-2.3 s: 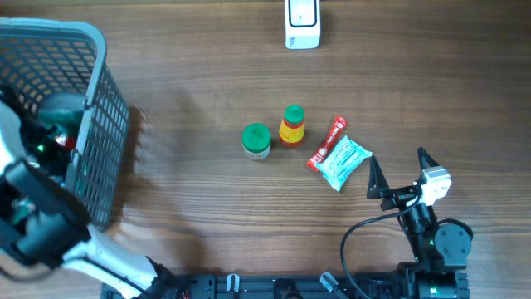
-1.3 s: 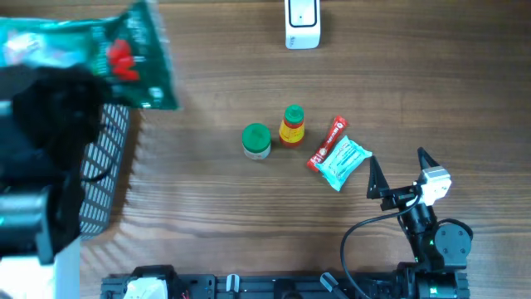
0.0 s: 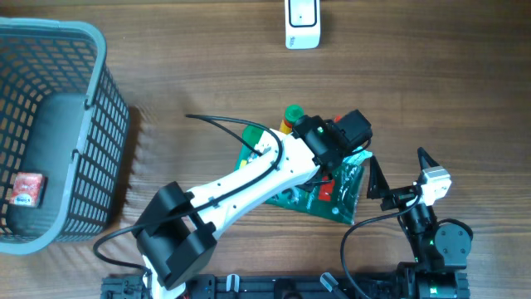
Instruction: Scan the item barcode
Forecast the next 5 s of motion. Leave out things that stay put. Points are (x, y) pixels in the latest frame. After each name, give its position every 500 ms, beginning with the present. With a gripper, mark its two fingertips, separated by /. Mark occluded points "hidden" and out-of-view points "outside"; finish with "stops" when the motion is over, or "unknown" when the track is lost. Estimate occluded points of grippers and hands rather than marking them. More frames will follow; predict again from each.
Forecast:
green 3M gloves package: (300, 183) (300, 194) (299, 205) stops
robot's left gripper: (298, 167)/(300, 164) (291, 192)/(310, 156) (187, 133)/(211, 85) outside outside (23, 174)/(26, 151) (25, 187)/(30, 163) (20, 192)/(24, 173) (27, 189)/(43, 162) (32, 187)/(33, 187) (47, 132)/(47, 131)

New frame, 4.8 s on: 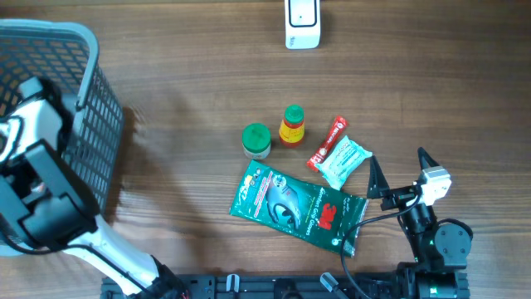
small red and white pack: (30, 189) hidden hidden hidden (272, 109) stops
grey plastic basket: (48, 135) (61, 136) stops
robot's left gripper: (47, 170)/(47, 170) (12, 82)/(12, 81) (157, 73)/(157, 73) (238, 98)/(238, 98) (268, 104)/(277, 96) (250, 75)/(289, 59) (181, 22)/(240, 15) (122, 37)/(193, 40) (35, 84)/(111, 93) outside/(62, 110) outside/(38, 98)
robot's right gripper: (373, 157)/(417, 149) (373, 157)/(417, 149) (373, 157)/(417, 149) (373, 157)/(417, 149) (373, 157)/(417, 149) (373, 157)/(417, 149) (373, 157)/(417, 149) (373, 157)/(417, 149) (372, 157)/(408, 151) (359, 162)/(376, 161) (358, 143)/(382, 162)

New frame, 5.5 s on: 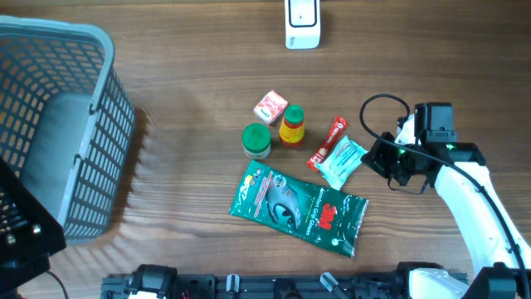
light teal wipes packet: (343, 162) (343, 162) (343, 162) (343, 162) (342, 161) (341, 160) (346, 161) (357, 166) (368, 171) (375, 174) (375, 174)
robot's left gripper: outside outside/(13, 145) outside/(15, 250) outside/(48, 245) (75, 237)/(131, 226) (80, 242)/(135, 230) stops
robot's right gripper: (363, 158)/(364, 159) (364, 148)/(364, 148) (360, 141)/(361, 141) (361, 141)/(362, 141) (363, 140)/(364, 141) (350, 145)/(350, 145) (334, 147)/(345, 153) (371, 150)/(387, 163) (376, 150)/(401, 185) (385, 192)/(388, 197) (405, 199)/(405, 199)

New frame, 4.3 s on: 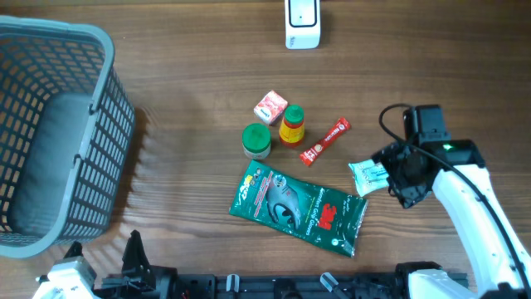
light teal wipes packet: (375, 174) (375, 174) (373, 170) (366, 163) (363, 163) (363, 163) (363, 163) (363, 163) (354, 155) (343, 145) (331, 135)
robot's right gripper: (379, 164)/(398, 193) (403, 195)/(404, 196) (400, 198)/(401, 199) (379, 146)/(380, 147) (370, 136)/(378, 142) (343, 151)/(366, 159) (344, 160)/(372, 160) (358, 169)/(370, 168) (339, 161)/(341, 161) (334, 152)/(334, 153) (332, 137)/(332, 138)

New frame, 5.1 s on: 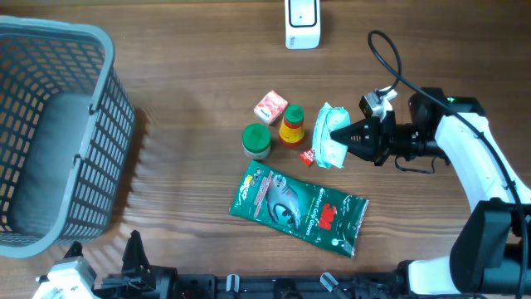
light teal wipes packet: (331, 135) (331, 137) (331, 138) (331, 137) (330, 136) (330, 135) (330, 134) (340, 135) (363, 124) (386, 86) (355, 48)
robot's right gripper: (332, 137)/(332, 138) (332, 137)/(332, 139) (332, 138)/(332, 140) (332, 137)/(332, 139) (332, 135)/(332, 137) (332, 135)/(332, 137) (332, 135)/(332, 137) (331, 137)/(331, 138) (376, 127)/(378, 128) (390, 93)/(391, 94) (333, 49)/(334, 50)

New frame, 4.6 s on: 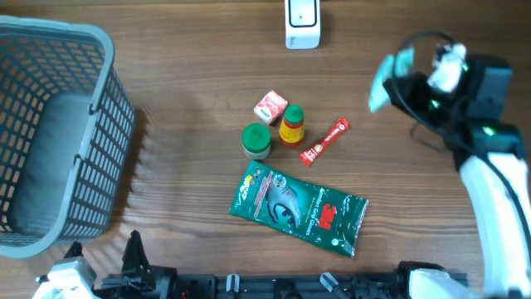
light teal wipes packet: (390, 79) (347, 41) (316, 10) (336, 10) (441, 42) (510, 125) hidden (524, 130) stops
robot's right gripper: (382, 76)/(384, 77) (327, 33)/(329, 34) (309, 7)/(311, 7) (312, 17)/(314, 17) (489, 39)/(491, 40) outside (487, 110)/(500, 144) (343, 77)/(377, 99) (327, 113)/(341, 133) (315, 129)/(324, 140) (319, 139)/(330, 151)

